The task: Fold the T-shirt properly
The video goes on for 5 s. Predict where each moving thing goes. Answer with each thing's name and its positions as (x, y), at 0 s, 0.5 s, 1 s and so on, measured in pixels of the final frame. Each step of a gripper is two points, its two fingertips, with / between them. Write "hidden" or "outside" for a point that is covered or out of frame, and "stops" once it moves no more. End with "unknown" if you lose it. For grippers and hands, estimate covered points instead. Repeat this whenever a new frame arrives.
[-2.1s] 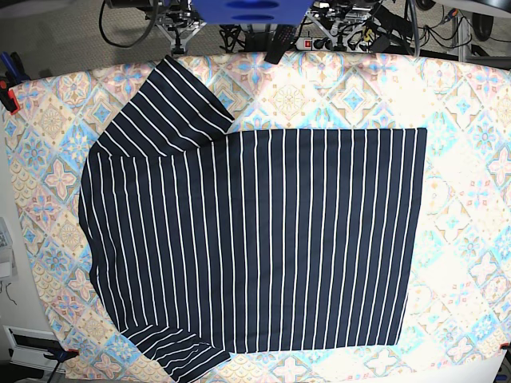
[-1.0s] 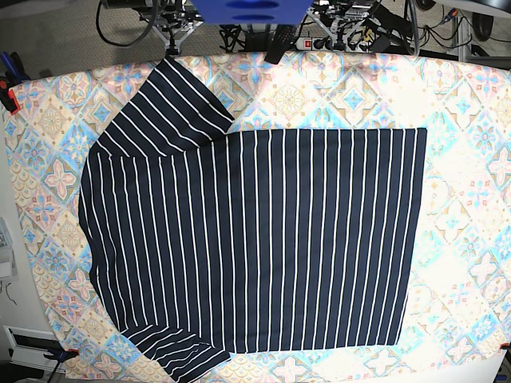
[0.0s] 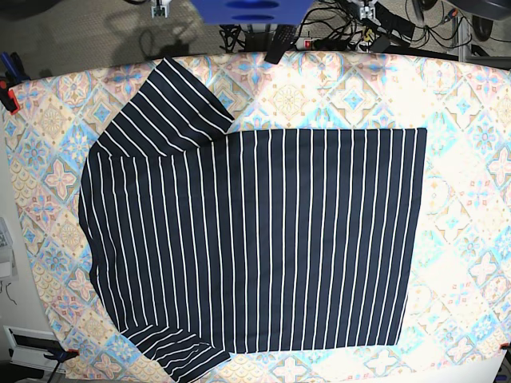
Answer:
robot's left gripper: outside outside (370, 14)/(369, 14) (388, 63)/(387, 63) (388, 100)/(387, 101) (406, 118)/(401, 129) (397, 120)/(395, 132) (397, 128)/(396, 140) (393, 115)/(393, 127) (399, 130)/(399, 143) (394, 139)/(394, 146)
robot's right gripper: outside outside (123, 2)/(123, 2) (114, 33)/(114, 33) (108, 63)/(108, 63) (107, 73)/(107, 73) (107, 78)/(106, 78) (107, 78)/(107, 78) (107, 78)/(107, 78) (114, 77)/(114, 77) (114, 77)/(114, 77)

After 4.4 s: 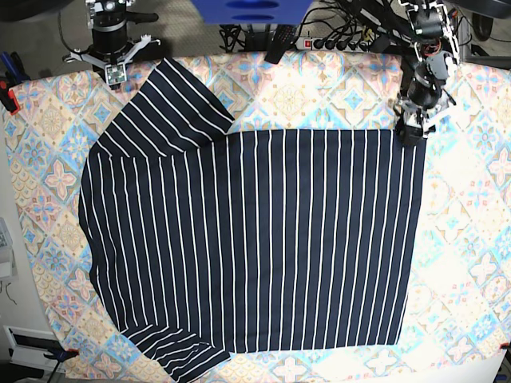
navy striped T-shirt: (245, 228) (245, 228) (246, 227) (246, 227) (246, 226) (246, 226) (247, 225) (247, 225) (247, 225) (247, 225) (248, 216)
robot's left gripper: (399, 129)/(399, 141) (398, 137)/(399, 148) (391, 137)/(391, 138) (395, 138)/(395, 139) (395, 138)/(395, 139) (394, 139)/(394, 139) (394, 133)/(394, 134) (394, 133)/(394, 134) (394, 134)/(394, 135) (394, 134)/(394, 135) (396, 118)/(396, 119)
robot's right gripper: (114, 78)/(114, 78) (114, 78)/(114, 78) (117, 87)/(111, 88) (151, 107)/(138, 104) (144, 99)/(131, 94) (150, 107)/(142, 101) (146, 98)/(145, 98) (149, 104)/(133, 95) (150, 99)/(133, 89) (167, 104)/(152, 97) (147, 85)/(147, 84)

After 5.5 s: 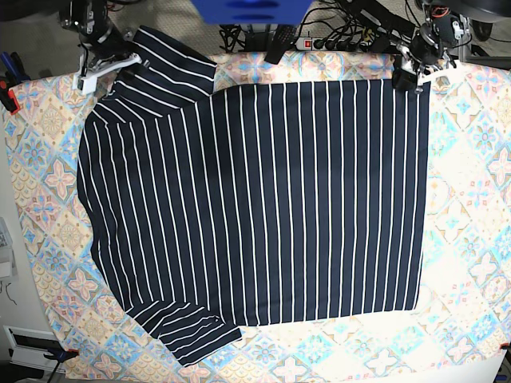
navy striped T-shirt: (249, 195) (252, 186) (250, 203) (249, 225) (249, 232) stops
robot's left gripper: (395, 86)/(394, 86) (407, 82)/(407, 82) (416, 138)/(416, 139) (418, 186)/(418, 187) (407, 212)/(407, 212) (409, 192)/(404, 207) (413, 151)/(410, 175) (412, 146)/(409, 170) (409, 158)/(408, 183) (405, 170)/(405, 175) (405, 170)/(405, 174)
robot's right gripper: (136, 65)/(136, 65) (132, 60)/(131, 60) (128, 137)/(127, 137) (126, 176)/(125, 175) (125, 200)/(125, 199) (128, 202)/(119, 195) (127, 161)/(116, 153) (131, 143)/(118, 133) (140, 145)/(122, 132) (131, 133)/(116, 117) (130, 165)/(117, 148)

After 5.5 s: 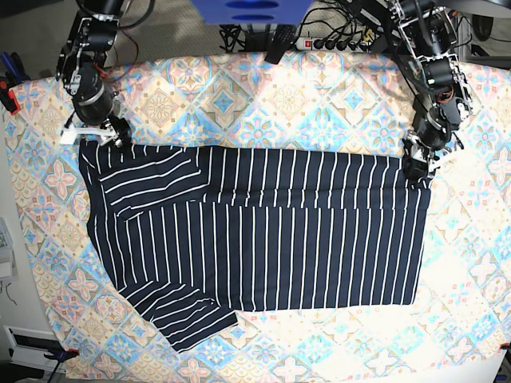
navy striped T-shirt: (249, 233) (249, 232) (248, 231) (245, 212) (249, 182) (254, 163) (253, 160) stops
robot's left gripper: (405, 170)/(405, 174) (405, 170)/(405, 173) (405, 165)/(405, 169) (403, 152)/(403, 152) (417, 96)/(417, 96) (419, 87)/(419, 87) (413, 85)/(413, 89) (419, 83)/(418, 91) (426, 67)/(426, 75) (449, 113)/(449, 120) (460, 176)/(456, 183)
robot's right gripper: (131, 143)/(123, 127) (124, 163)/(116, 143) (125, 163)/(122, 156) (121, 127)/(121, 126) (119, 96)/(119, 95) (119, 84)/(118, 83) (103, 88)/(100, 83) (86, 86)/(80, 74) (76, 97)/(69, 86) (80, 124)/(72, 113) (128, 178)/(115, 173)

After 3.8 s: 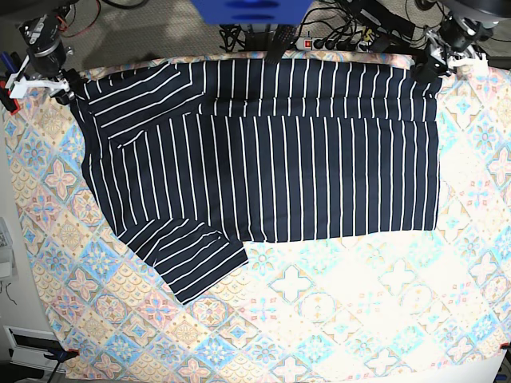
navy striped T-shirt: (252, 157) (252, 157) (252, 157) (252, 157) (252, 157) (252, 157) (252, 157) (252, 157) (250, 155) (248, 151) (246, 149)
robot's left gripper: (417, 70)/(416, 78) (438, 82)/(438, 90) (454, 156)/(451, 163) (459, 188)/(453, 197) (443, 199)/(435, 207) (437, 194)/(430, 202) (438, 192)/(431, 200) (428, 191)/(425, 194) (432, 179)/(431, 180) (438, 177)/(438, 178) (440, 163)/(439, 164)
robot's right gripper: (77, 95)/(70, 84) (75, 108)/(68, 97) (117, 166)/(106, 159) (139, 194)/(124, 189) (140, 203)/(126, 199) (140, 202)/(126, 197) (141, 201)/(126, 197) (141, 201)/(127, 197) (133, 211)/(119, 207) (123, 241)/(103, 238) (106, 198)/(85, 200)

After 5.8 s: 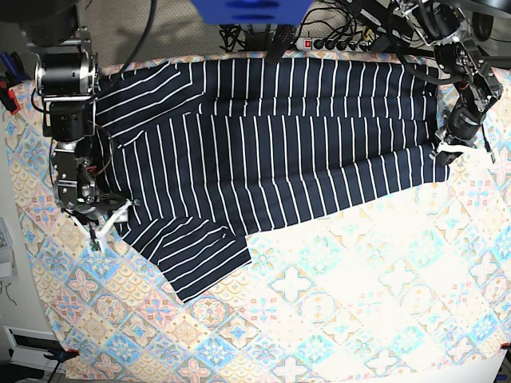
navy striped T-shirt: (244, 147) (244, 147) (244, 138) (243, 130) (242, 121) (238, 119) stops
robot's left gripper: (439, 158)/(438, 158) (439, 158)/(438, 158) (443, 159)/(443, 159) (448, 150)/(447, 151) (446, 123)/(445, 123) (425, 104)/(424, 105) (437, 100)/(417, 108) (437, 100)/(416, 109) (437, 100)/(416, 109) (436, 101)/(416, 109) (437, 106)/(417, 114)
robot's right gripper: (126, 209)/(106, 210) (130, 207)/(126, 208) (116, 209)/(114, 209) (90, 187)/(88, 187) (80, 151)/(78, 151) (84, 136)/(78, 137) (73, 153)/(55, 154) (129, 192)/(111, 196) (152, 188)/(135, 192) (140, 180)/(139, 180) (101, 149)/(100, 149)

